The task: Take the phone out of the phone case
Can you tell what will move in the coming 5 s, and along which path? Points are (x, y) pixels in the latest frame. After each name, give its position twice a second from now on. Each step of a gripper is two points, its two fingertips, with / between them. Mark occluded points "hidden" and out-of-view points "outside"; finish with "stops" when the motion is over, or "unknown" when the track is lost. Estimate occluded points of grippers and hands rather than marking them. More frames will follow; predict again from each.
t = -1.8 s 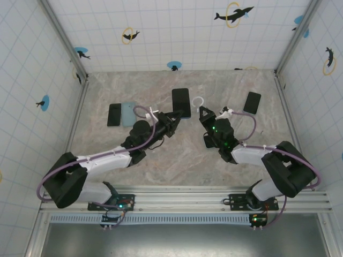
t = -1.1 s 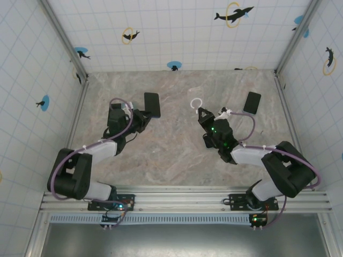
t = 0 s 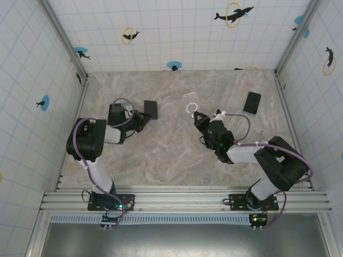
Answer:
clear case with white ring: (191, 107) (190, 108) (188, 108) (183, 109) (176, 110) (172, 111) (169, 111) (166, 112) stops
robot's left gripper: (151, 116)/(151, 115) (151, 119)/(152, 115) (148, 124)/(151, 118) (146, 125)/(149, 119) (141, 123)/(146, 116) (137, 120)/(144, 112) (137, 122)/(144, 114) (137, 122)/(144, 115) (137, 122)/(144, 115) (140, 121)/(148, 114) (151, 121)/(162, 115)
robot's right gripper: (195, 112)/(196, 113) (194, 113)/(195, 114) (192, 113)/(193, 114) (188, 113)/(188, 114) (179, 115)/(180, 115) (170, 114)/(171, 115) (167, 114)/(168, 115) (167, 114)/(171, 116) (170, 108)/(181, 111) (184, 108)/(198, 102) (203, 121)/(218, 112)

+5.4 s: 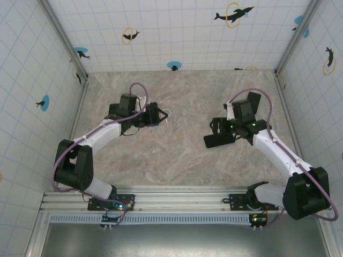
black phone with pink edge: (219, 140) (219, 140) (219, 140) (219, 140) (218, 138) (218, 136) (218, 135) (217, 132) (205, 126) (193, 122) (192, 124)
light blue phone case: (219, 140) (219, 140) (219, 140) (219, 140) (218, 138) (218, 136) (218, 135) (217, 132) (205, 126) (193, 122) (192, 124)
robot's left gripper: (155, 120)/(167, 116) (156, 120)/(168, 117) (156, 120)/(168, 117) (156, 121)/(168, 117) (156, 122)/(168, 119) (156, 123)/(168, 120) (156, 124)/(168, 121) (156, 123)/(168, 120) (161, 115)/(170, 111) (177, 114)/(184, 112) (187, 114)/(190, 114)
robot's right gripper: (210, 124)/(228, 124) (218, 141)/(235, 151) (214, 139)/(228, 152) (210, 135)/(224, 148) (211, 132)/(224, 144) (212, 130)/(223, 140) (213, 132)/(224, 141) (212, 131)/(224, 139) (197, 123)/(211, 125) (186, 125)/(198, 121) (185, 128)/(197, 123)

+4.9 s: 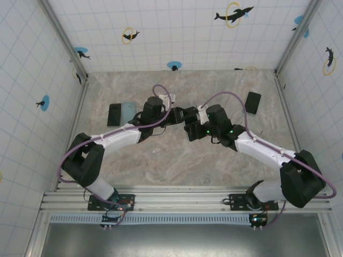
black phone with pink edge: (192, 124) (192, 125) (186, 114) (184, 107) (184, 102) (185, 98) (184, 95) (185, 93) (186, 96) (184, 105) (181, 111)
light blue phone case: (192, 124) (192, 125) (186, 114) (184, 107) (184, 102) (185, 98) (184, 95) (185, 93) (186, 96) (184, 105) (181, 111)
robot's left gripper: (186, 114)/(190, 113) (188, 114)/(189, 114) (179, 104)/(180, 103) (178, 95)/(178, 95) (177, 91)/(178, 90) (176, 89)/(177, 88) (175, 87)/(175, 87) (175, 86)/(175, 85) (178, 88)/(177, 87) (180, 89)/(181, 89) (179, 100)/(180, 101)
robot's right gripper: (185, 127)/(197, 122) (185, 129)/(197, 124) (187, 127)/(200, 121) (190, 123)/(196, 124) (190, 115)/(191, 117) (189, 114)/(189, 115) (189, 112)/(189, 113) (189, 111)/(190, 111) (190, 113)/(193, 112) (192, 121)/(198, 116) (188, 128)/(189, 120)

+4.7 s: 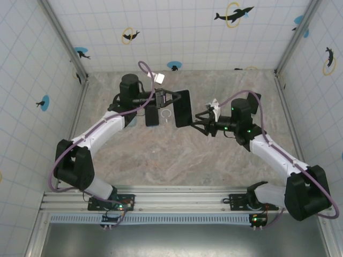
black phone with pink edge: (182, 109) (180, 112) (178, 112) (177, 112) (177, 112) (177, 112) (177, 112) (176, 112) (176, 110) (178, 112) (177, 107)
light blue phone case: (182, 109) (180, 112) (178, 112) (177, 112) (177, 112) (177, 112) (177, 112) (176, 112) (176, 110) (178, 112) (177, 107)
robot's left gripper: (180, 96)/(181, 97) (178, 101)/(179, 102) (175, 99)/(176, 100) (176, 101)/(176, 102) (176, 101)/(176, 101) (176, 100)/(176, 101) (176, 100)/(176, 101) (176, 101)/(176, 101) (176, 99)/(176, 99) (177, 99)/(177, 100) (174, 93)/(174, 92)
robot's right gripper: (191, 124)/(195, 117) (186, 133)/(187, 126) (184, 131)/(185, 126) (183, 130)/(183, 126) (183, 130)/(183, 126) (183, 131)/(182, 128) (182, 131)/(182, 128) (181, 131)/(181, 129) (180, 123)/(181, 121) (181, 119)/(182, 114) (182, 117)/(184, 115)

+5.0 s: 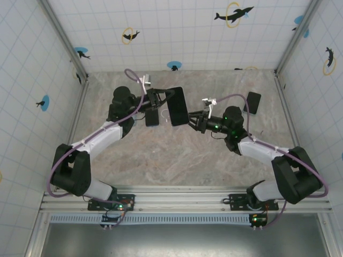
black phone with pink edge: (177, 107) (176, 102) (177, 102) (181, 100) (183, 98) stops
light blue phone case: (177, 107) (176, 102) (177, 102) (181, 101) (183, 99) (183, 97) (182, 97) (182, 96) (182, 96) (182, 96) (187, 96)
robot's left gripper: (174, 93)/(174, 92) (171, 89)/(171, 89) (172, 90)/(172, 89) (170, 95)/(171, 88) (175, 110)/(176, 103) (183, 116)/(184, 109) (184, 114)/(185, 108) (184, 113)/(184, 107) (183, 111)/(183, 105) (183, 106)/(182, 103) (183, 106)/(183, 105)
robot's right gripper: (182, 118)/(184, 115) (182, 111)/(183, 112) (183, 110)/(183, 110) (186, 108)/(186, 109) (189, 106)/(189, 106) stops

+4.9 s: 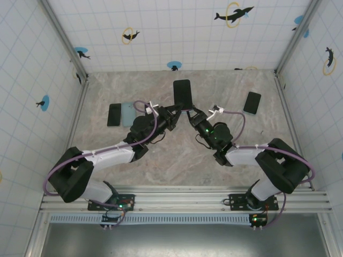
black phone with pink edge: (183, 95) (183, 101) (184, 105) (187, 105) (188, 106) (188, 107) (188, 108) stops
light blue phone case: (183, 96) (203, 96) (220, 97) (221, 102) (221, 104) (220, 105) (218, 107) (215, 109) (213, 112) (206, 110) (202, 108)
robot's left gripper: (183, 105)/(183, 104) (184, 107)/(184, 106) (186, 113)/(186, 112) (188, 111)/(188, 111) (187, 112)/(188, 111) (189, 112)/(189, 111) (187, 117)/(188, 114) (185, 121)/(187, 116) (182, 122)/(185, 117) (176, 109)/(181, 104) (162, 114)/(169, 107)
robot's right gripper: (187, 105)/(187, 105) (204, 103)/(204, 103) (222, 105)/(223, 106) (224, 110)/(225, 111) (223, 110)/(223, 111) (222, 111)/(222, 112) (219, 113)/(220, 114) (217, 116)/(217, 116) (216, 117)/(216, 118) (208, 114)/(209, 114) (204, 112)/(205, 112)

